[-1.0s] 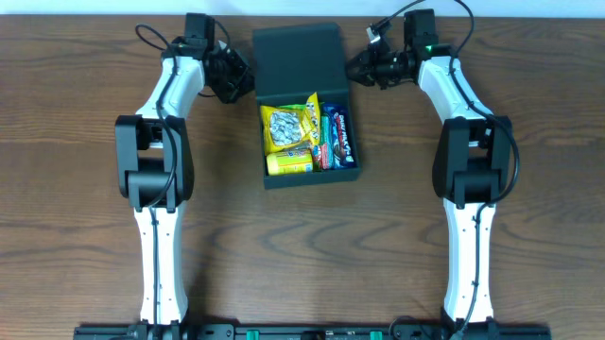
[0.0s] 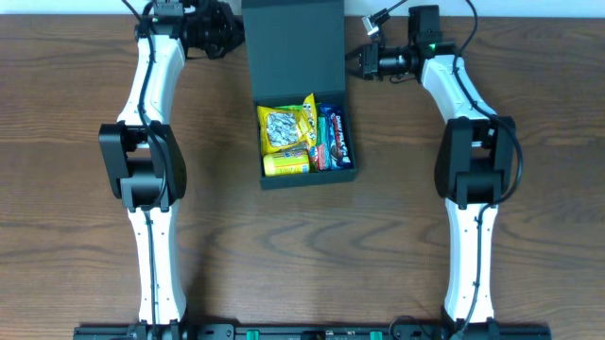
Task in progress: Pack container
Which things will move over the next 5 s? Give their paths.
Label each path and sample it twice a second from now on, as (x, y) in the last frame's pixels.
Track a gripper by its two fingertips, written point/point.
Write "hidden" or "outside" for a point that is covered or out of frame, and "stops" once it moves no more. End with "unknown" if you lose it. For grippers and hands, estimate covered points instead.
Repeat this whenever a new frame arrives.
dark green box with hinged lid: (301, 93) (303, 94) (306, 121) (306, 141) (303, 141) (300, 141) stops
left gripper: (246, 30)/(244, 38) (248, 15)/(245, 30) (248, 37)/(243, 42) (234, 45)/(233, 59) (205, 93)/(205, 121) (175, 140)/(176, 183) (157, 185)/(158, 238) (184, 219)/(183, 265) (206, 245)/(200, 282) (203, 231)/(189, 257) (201, 217)/(177, 232)
right gripper: (344, 58)/(346, 70) (357, 45)/(358, 51) (375, 70)/(379, 75) (396, 73)/(402, 79) (401, 99)/(409, 117) (406, 126)/(417, 154) (408, 157)/(421, 194) (394, 205)/(412, 243) (384, 244)/(405, 282) stops

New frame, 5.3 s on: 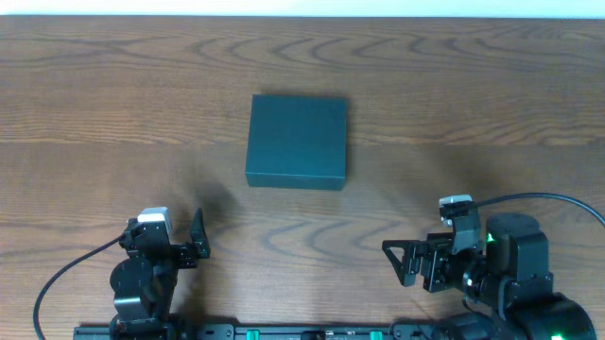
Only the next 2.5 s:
right gripper: (383, 244)/(405, 282) (383, 244)/(405, 282) (394, 236)/(420, 264) (411, 223)/(447, 234) (413, 220)/(451, 228) (413, 220)/(451, 228)

